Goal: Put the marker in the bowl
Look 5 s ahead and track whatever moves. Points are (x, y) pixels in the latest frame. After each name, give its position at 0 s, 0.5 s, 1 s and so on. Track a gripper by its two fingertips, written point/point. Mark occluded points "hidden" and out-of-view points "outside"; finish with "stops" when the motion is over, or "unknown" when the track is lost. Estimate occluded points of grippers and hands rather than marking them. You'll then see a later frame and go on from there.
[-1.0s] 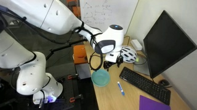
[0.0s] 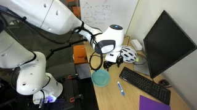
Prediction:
blue and white marker: (121, 89) (121, 89) (121, 89) (121, 89) (121, 89) (121, 87) (117, 81) (113, 75) (105, 72) (101, 75) (100, 80)
gripper: (108, 70)/(118, 67) (113, 79)/(123, 76) (120, 87)/(128, 84) (121, 87)/(128, 85) (118, 88)/(125, 86) (121, 88)/(123, 87) (122, 84)/(124, 84) (114, 75)/(116, 74) (104, 71)/(106, 71) (101, 72)/(104, 72) (101, 70)/(110, 69)

